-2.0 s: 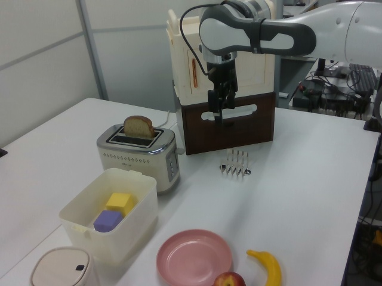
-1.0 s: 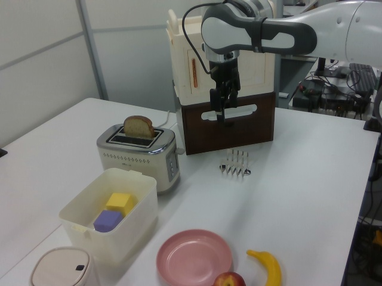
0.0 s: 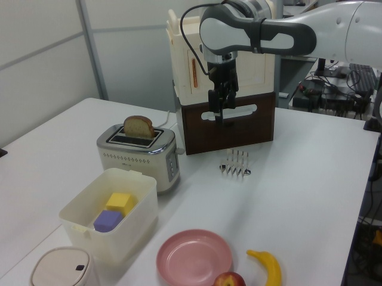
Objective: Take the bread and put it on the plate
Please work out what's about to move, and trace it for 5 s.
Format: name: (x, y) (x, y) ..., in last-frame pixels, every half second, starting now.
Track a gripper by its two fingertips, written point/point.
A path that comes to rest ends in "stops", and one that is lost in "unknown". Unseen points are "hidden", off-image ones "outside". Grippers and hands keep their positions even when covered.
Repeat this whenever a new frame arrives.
slice of bread: (140, 136) (140, 136) (140, 136) (140, 136) (140, 136) (140, 136) (139, 136) (138, 132) (134, 115) (135, 99) (154, 121)
gripper: (232, 109)/(220, 122) (224, 108)/(212, 121) (202, 106)/(188, 116) (185, 99)/(168, 108) (175, 103)/(158, 112) (160, 118)/(143, 128) (151, 123)/(139, 130) (145, 123)/(143, 124) (141, 105)/(138, 106) (142, 78)/(139, 78) (158, 103)/(156, 103)

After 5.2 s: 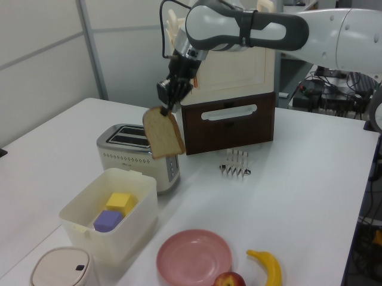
slice of bread: (163, 133) (181, 174) (187, 211) (191, 237) (191, 249) (192, 252) (198, 254) (202, 256) stops
gripper: (167, 115)/(165, 116) (179, 153)/(177, 154) (179, 189)/(178, 190) (181, 214)/(180, 216) (184, 223)/(181, 226) (187, 207)/(180, 218) (193, 174)/(185, 185) (208, 146)/(199, 162) (216, 122)/(205, 138) (220, 110)/(208, 125) (227, 103)/(214, 118)

